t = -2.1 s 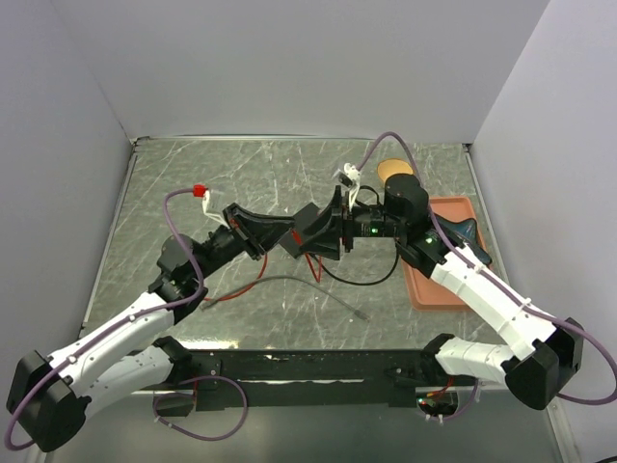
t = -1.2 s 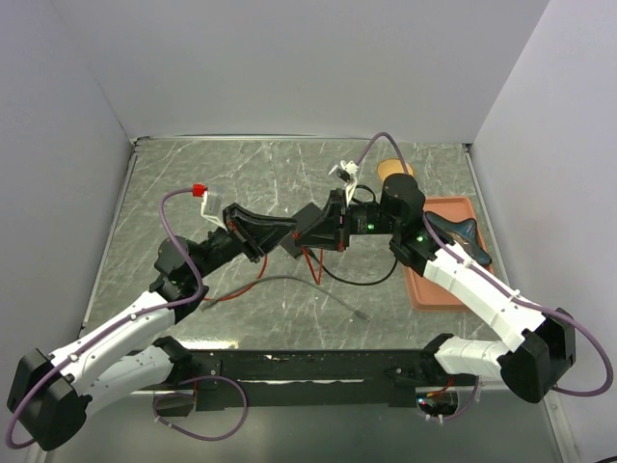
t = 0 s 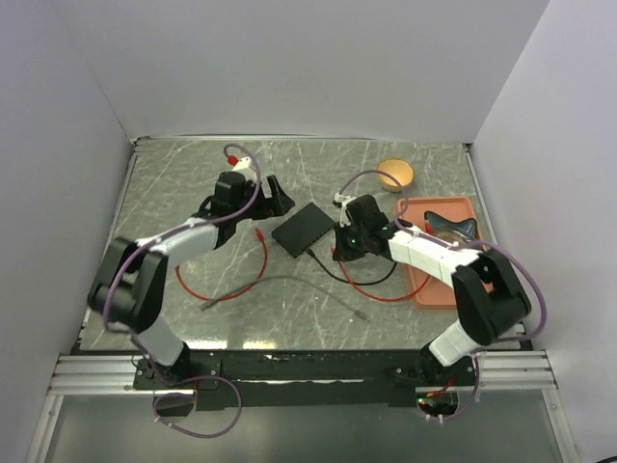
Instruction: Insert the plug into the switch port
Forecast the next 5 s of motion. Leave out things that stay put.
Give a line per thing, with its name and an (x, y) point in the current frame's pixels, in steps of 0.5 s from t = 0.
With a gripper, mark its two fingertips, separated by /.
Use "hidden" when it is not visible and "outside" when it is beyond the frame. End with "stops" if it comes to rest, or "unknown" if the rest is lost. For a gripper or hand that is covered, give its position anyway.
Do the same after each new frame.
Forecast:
red network cable: (397, 298) (388, 283) (375, 279) (374, 278) (373, 277) (372, 276) (372, 275) (371, 273) stops
robot's left gripper: (268, 206)/(293, 203) (284, 208)/(304, 207) (291, 217)/(305, 216) (292, 219)/(303, 219) (292, 219)/(304, 219) (292, 219)/(303, 219) (291, 219)/(302, 219) (290, 218)/(303, 219) stops
robot's right gripper: (336, 257)/(336, 257) (327, 248)/(327, 248) (323, 256)/(323, 256) (322, 253)/(322, 253) (323, 253)/(323, 253) (322, 251)/(322, 251) (321, 251)/(321, 251) (319, 251)/(319, 251) stops

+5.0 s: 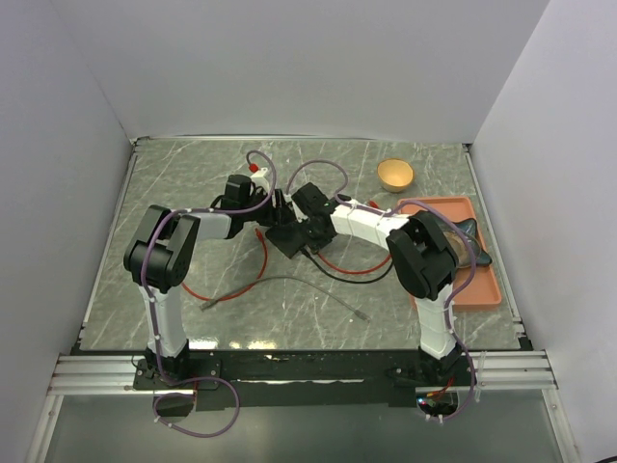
black network switch: (296, 230) (294, 231) (291, 232) (291, 234) (292, 234) (294, 235) (290, 236) (281, 237) stops
robot's left gripper: (286, 218)/(298, 219) (285, 218)/(298, 219) (285, 219)/(298, 220) (284, 223)/(298, 223) (284, 225)/(298, 224) (282, 227)/(297, 226) (282, 227)/(297, 226) (277, 226)/(291, 225) stops
robot's right gripper: (315, 250)/(315, 250) (313, 251)/(313, 251) (309, 254)/(309, 254) (312, 256)/(312, 256) (314, 250)/(314, 250) (317, 252)/(317, 252) (316, 252)/(316, 252) (305, 258)/(305, 258) stops

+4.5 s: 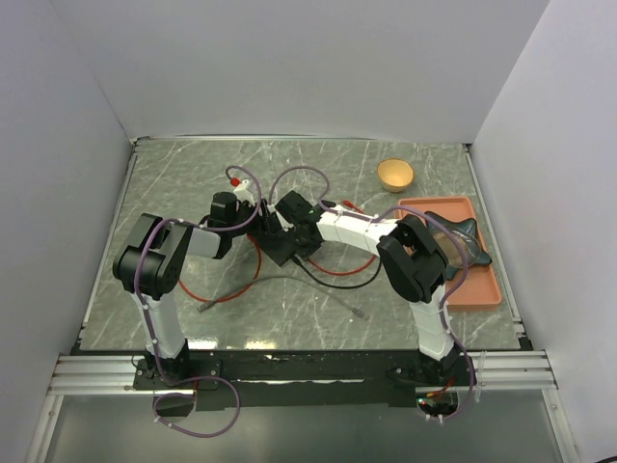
robot's left gripper: (277, 226)/(288, 225) (276, 226)/(287, 225) (276, 226)/(286, 225) (277, 224)/(286, 224) (274, 221)/(287, 221) (252, 195)/(273, 192) (228, 230)/(250, 223) (247, 241)/(262, 237) (249, 237)/(264, 233) (244, 242)/(259, 238) (244, 242)/(258, 238)
robot's right gripper: (305, 256)/(305, 256) (304, 256)/(304, 256) (301, 254)/(301, 254) (302, 251)/(302, 251) (301, 250)/(301, 250) (292, 237)/(319, 225) (305, 248)/(333, 236) (309, 257)/(337, 246) stops

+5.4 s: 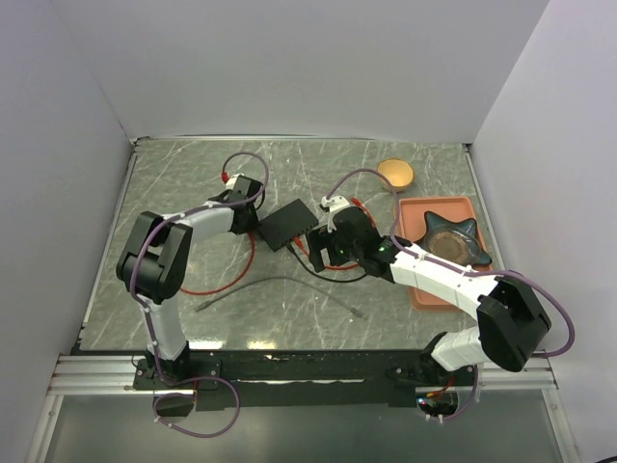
red network cable: (229, 285) (254, 217) (264, 264) (271, 285) (277, 280) (282, 276) (287, 270) (301, 269) (329, 245) (389, 245) (389, 284)
robot's left gripper: (249, 228)/(249, 228) (262, 153)/(263, 153) (286, 229)/(287, 229) (294, 228)/(294, 228) (295, 233)/(295, 233) (298, 237)/(298, 238) (298, 234)/(299, 237) (247, 209)/(260, 220) (270, 219)/(285, 229) (272, 218)/(291, 224) (252, 205)/(275, 198)
robot's right gripper: (311, 258)/(339, 246) (322, 246)/(352, 235) (333, 241)/(359, 222) (305, 272)/(323, 257) (300, 261)/(309, 247) (296, 253)/(302, 245) (296, 247)/(296, 247) (306, 249)/(306, 249) (329, 226)/(329, 226) (364, 211)/(364, 211) (333, 258)/(333, 258)

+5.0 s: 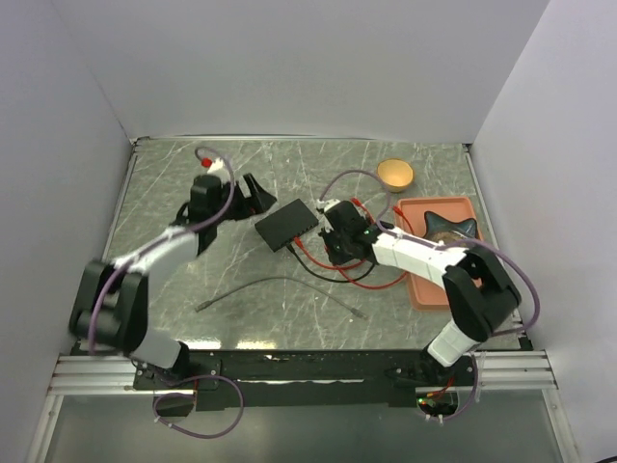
black network switch: (286, 225) (286, 225) (286, 225) (285, 231) (284, 232) (282, 233) (280, 234) (278, 235) stops
red network cable: (389, 285) (377, 275) (371, 272) (371, 272) (367, 272) (366, 272) (365, 273) (363, 273) stops
robot's left gripper: (252, 205)/(275, 198) (269, 189)/(290, 185) (290, 204)/(307, 204) (289, 212)/(303, 212) (282, 215)/(296, 214) (282, 216)/(295, 215) (281, 216)/(294, 215) (278, 218)/(292, 216) (261, 225)/(279, 220) stops
robot's right gripper: (333, 258)/(333, 258) (318, 241)/(318, 241) (322, 247)/(322, 247) (320, 252)/(320, 252) (310, 252)/(310, 252) stops

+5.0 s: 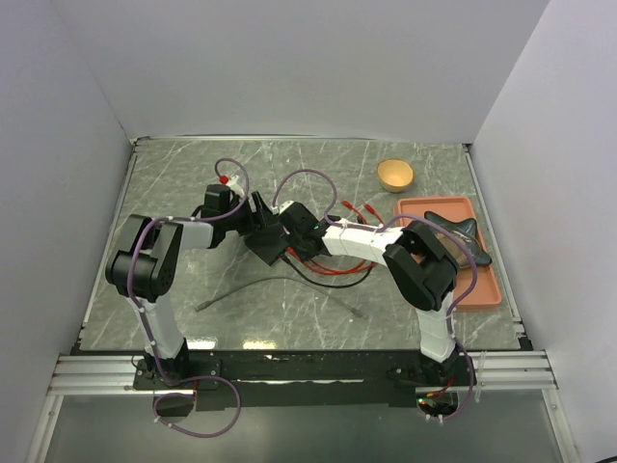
robot's left gripper: (263, 226)/(280, 220) (264, 225)/(280, 220) (268, 221)/(285, 218) (271, 220)/(287, 219) (272, 219)/(285, 219) (273, 220)/(284, 220) (273, 220)/(283, 221) (275, 220)/(284, 223) (276, 221)/(285, 225) stops

